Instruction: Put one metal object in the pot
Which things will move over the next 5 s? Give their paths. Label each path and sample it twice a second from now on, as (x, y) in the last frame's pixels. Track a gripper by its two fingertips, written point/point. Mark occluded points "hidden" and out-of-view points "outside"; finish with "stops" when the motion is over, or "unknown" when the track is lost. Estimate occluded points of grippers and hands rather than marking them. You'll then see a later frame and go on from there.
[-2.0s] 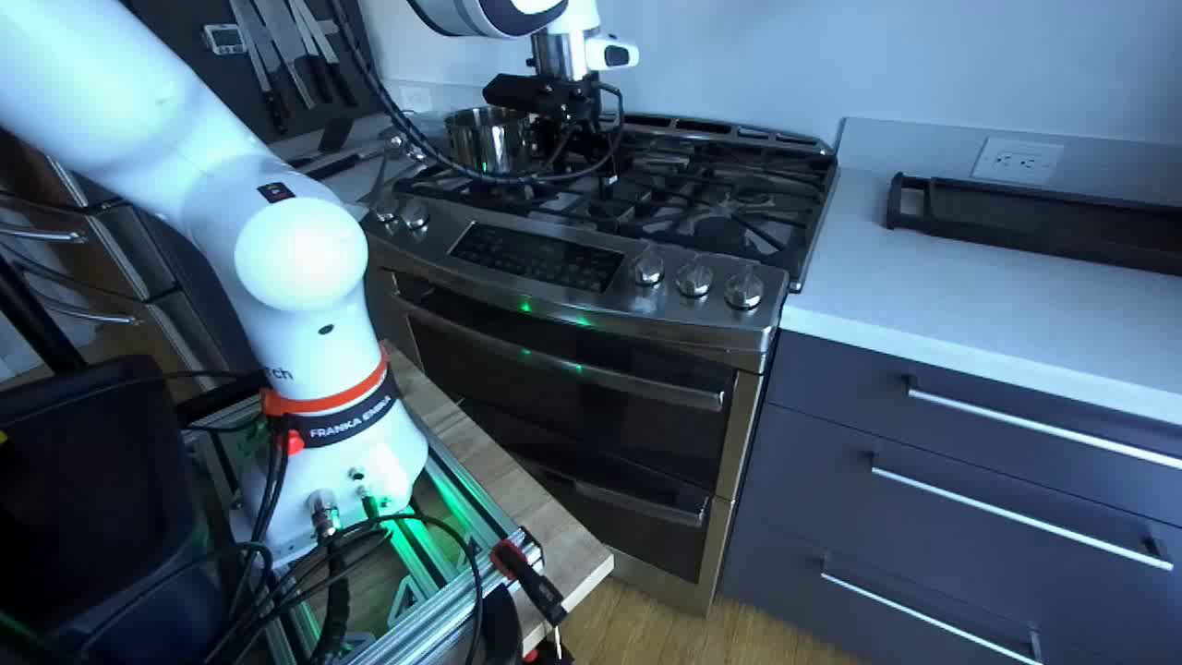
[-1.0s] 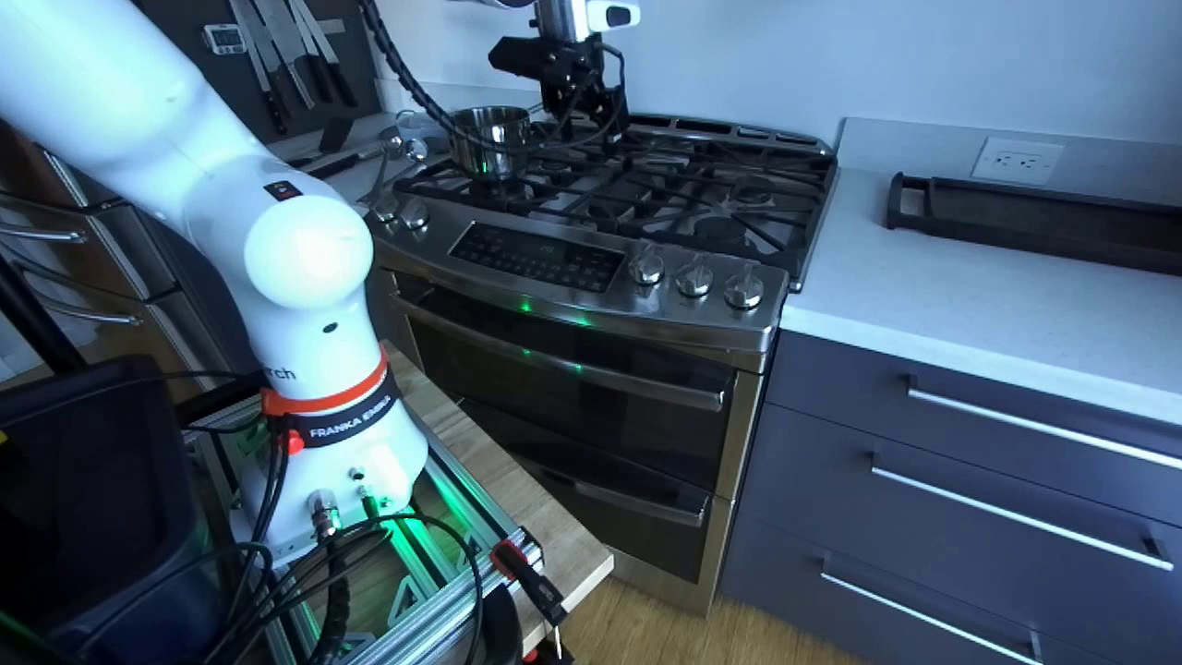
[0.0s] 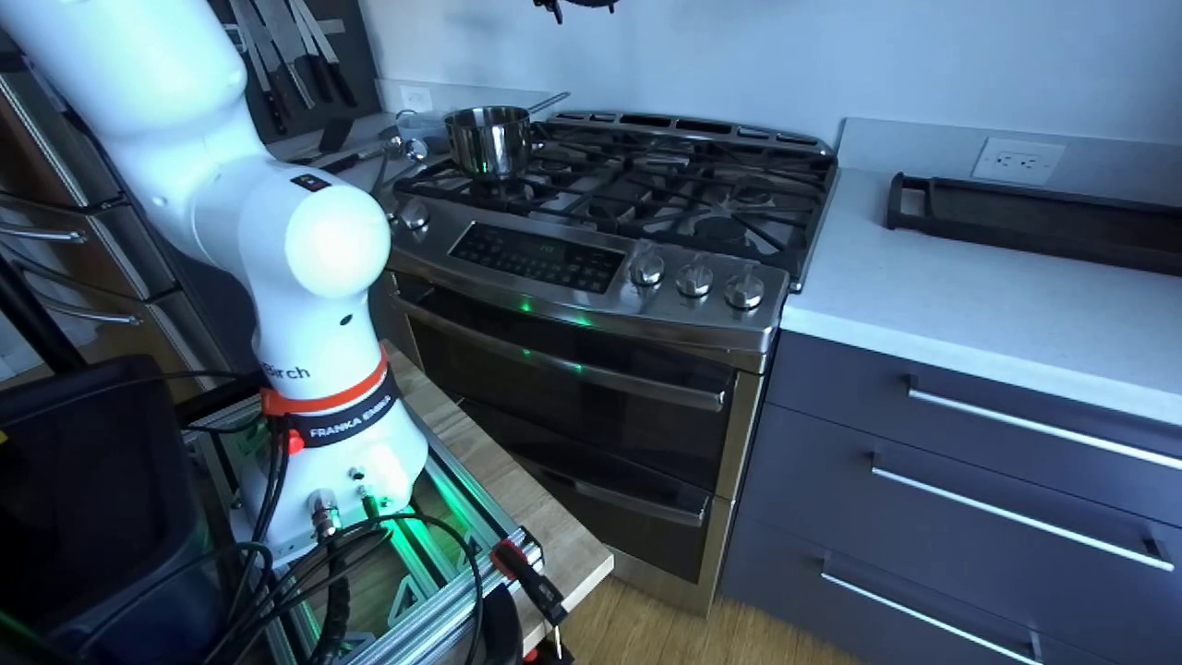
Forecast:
gripper: (610, 9)/(563, 20) outside outside outside outside outside outside outside outside outside outside

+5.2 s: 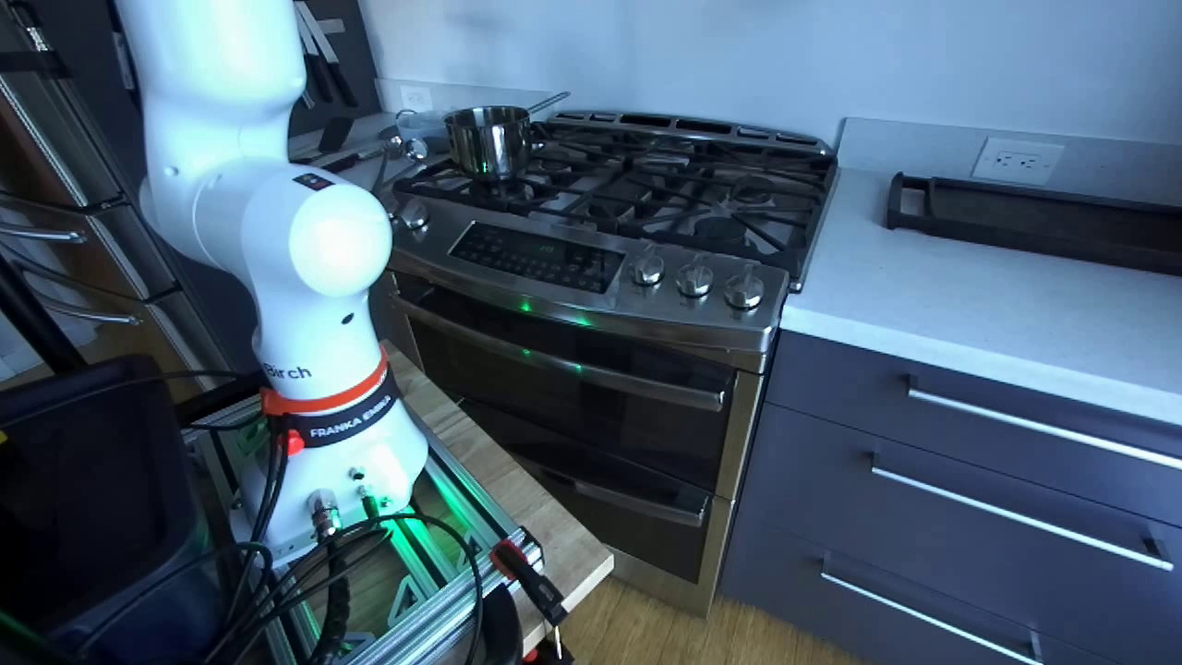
long-handled metal utensil: hidden hidden hidden hidden hidden hidden hidden hidden (461, 9) (461, 28) (458, 50)

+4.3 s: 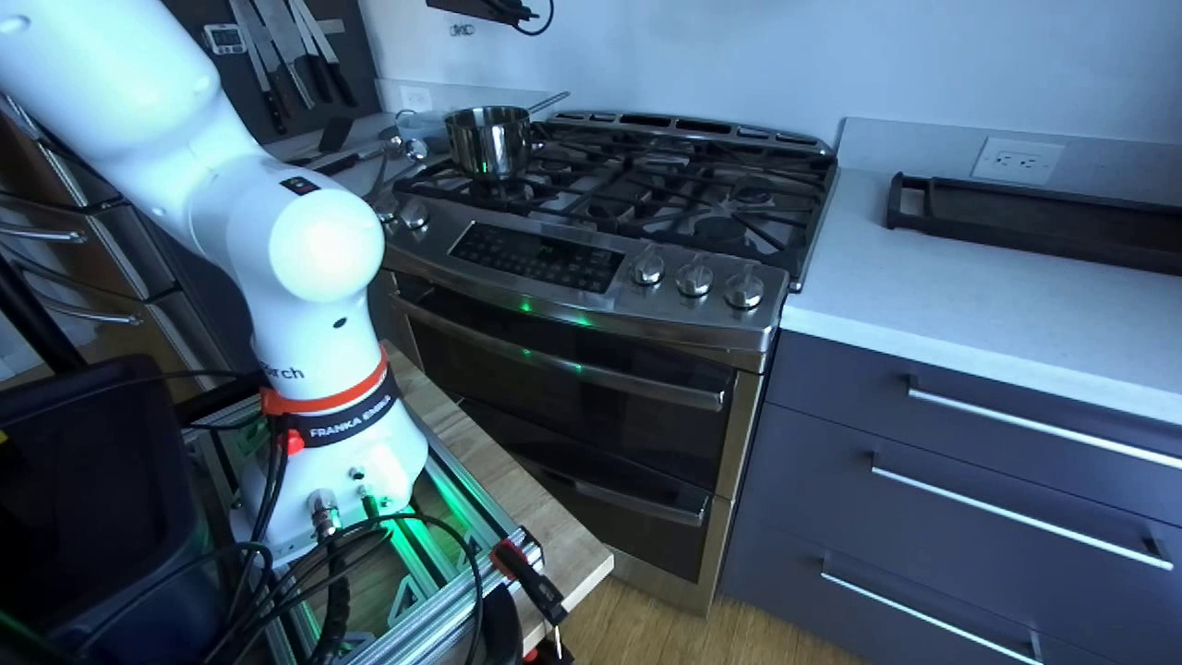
long-handled metal utensil: (462, 20) (459, 42) (456, 65) (462, 93) (469, 107) hidden hidden hidden hidden hidden hidden
gripper: outside outside (450, 6)/(446, 4) (457, 33)/(453, 32) (459, 50)/(455, 49) (461, 69)/(456, 68) (470, 71)/(465, 71) (473, 77)/(469, 76) (475, 81)/(470, 80) (477, 88)/(472, 87) (485, 92)/(464, 88)

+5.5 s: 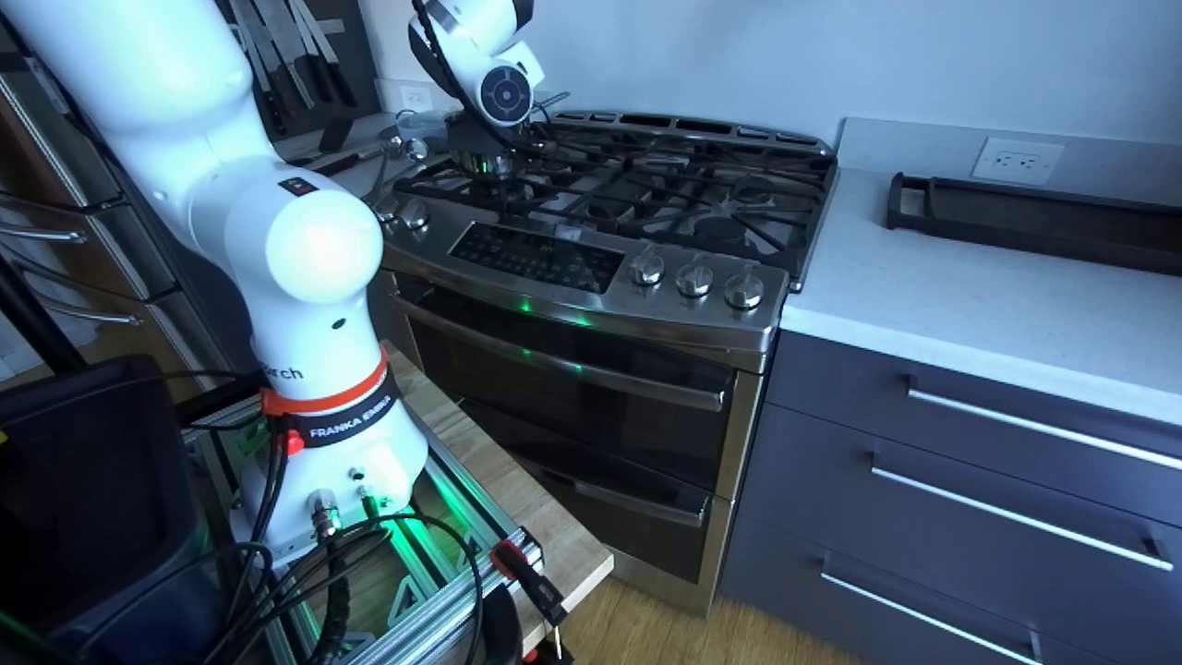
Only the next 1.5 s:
gripper: (497, 93)/(454, 84) (501, 85)/(455, 74) (490, 74)/(443, 59) (491, 64)/(441, 51)

